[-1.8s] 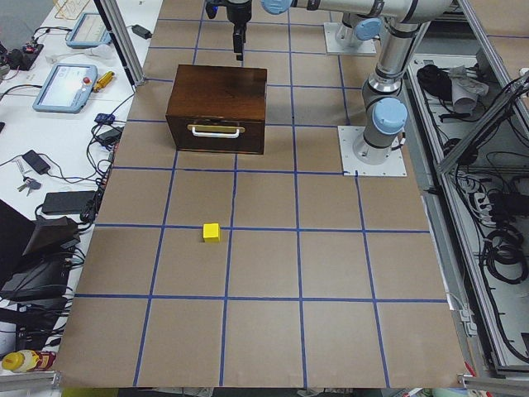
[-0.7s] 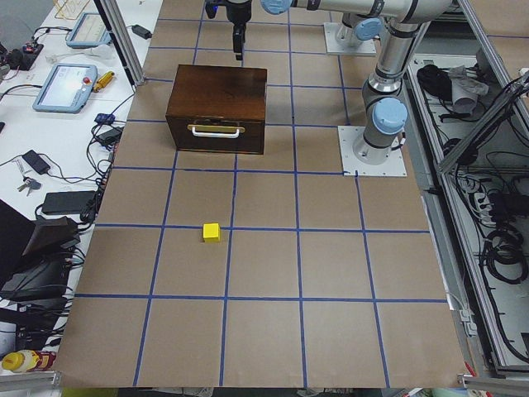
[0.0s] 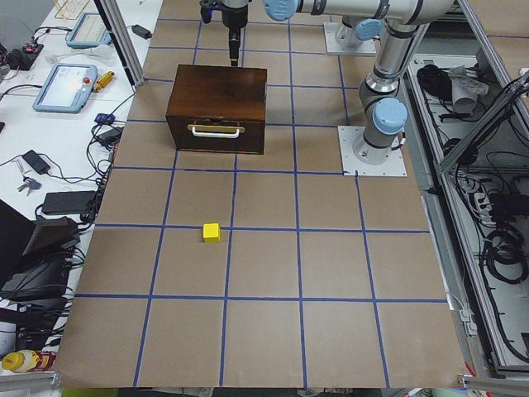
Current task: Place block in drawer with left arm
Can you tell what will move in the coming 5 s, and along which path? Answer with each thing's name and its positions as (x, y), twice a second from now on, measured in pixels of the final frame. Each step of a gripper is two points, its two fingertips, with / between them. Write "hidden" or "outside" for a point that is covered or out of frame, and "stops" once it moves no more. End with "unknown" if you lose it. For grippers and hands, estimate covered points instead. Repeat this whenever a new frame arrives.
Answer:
robot's left gripper: (235, 67)/(236, 50) (238, 106)/(234, 86) (246, 148)/(242, 124) (230, 165)/(228, 140) (219, 172)/(220, 148) (214, 160)/(217, 137) (212, 153)/(216, 130) (212, 154)/(217, 132) (212, 157)/(216, 135) (213, 162)/(216, 139) (217, 179)/(218, 155)

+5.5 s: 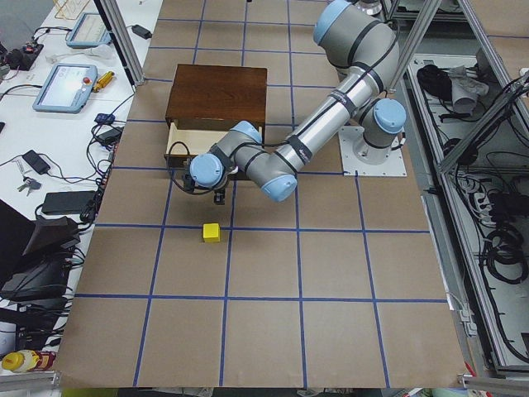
robot's left gripper: (223, 195)/(223, 170) (223, 194)/(223, 169) (224, 194)/(226, 168) (233, 168)/(235, 142) (251, 133)/(252, 108) (248, 96)/(247, 74) (246, 71)/(245, 52) (242, 70)/(242, 54) (241, 69)/(241, 52) (238, 84)/(241, 66) (244, 131)/(249, 110)

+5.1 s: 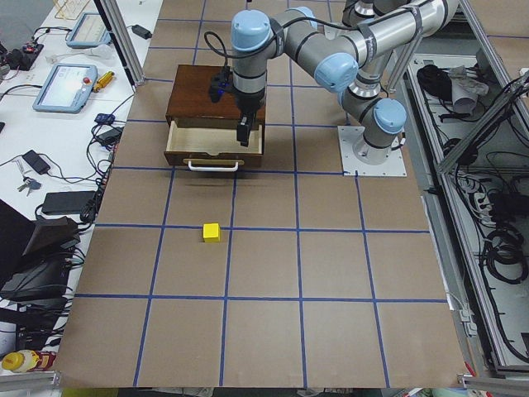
robot's left gripper: (245, 144)/(252, 122) (234, 179)/(253, 160) (224, 205)/(249, 192) (211, 223)/(238, 215) (204, 229)/(230, 224) (201, 231)/(227, 228) (200, 232)/(225, 230) (199, 235)/(223, 233) (199, 235)/(223, 233) (201, 235)/(222, 233) (204, 234)/(218, 233)

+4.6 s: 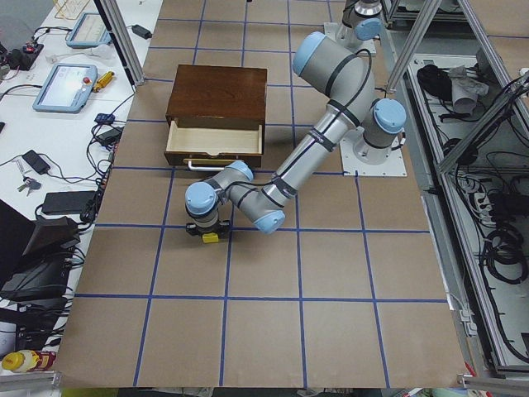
yellow block: (210, 233) (210, 233) (209, 233) (209, 222) (209, 200) (208, 179) (209, 168) (210, 157) (211, 146) stops
robot's left gripper: (202, 235)/(220, 233) (204, 234)/(218, 233) (203, 234)/(218, 233) (203, 234)/(218, 233) (200, 223)/(215, 222) (202, 180)/(218, 180) (201, 140)/(217, 141) (204, 143)/(218, 144) (206, 146)/(220, 146) (203, 128)/(229, 129) (224, 101)/(251, 97)

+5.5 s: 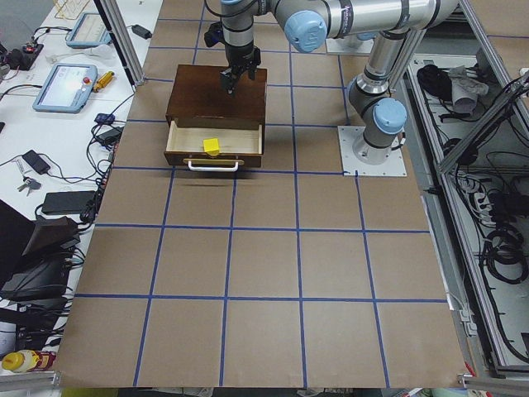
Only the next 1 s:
robot's left gripper: (233, 97)/(252, 81) (232, 76)/(237, 58) (237, 61)/(237, 43)

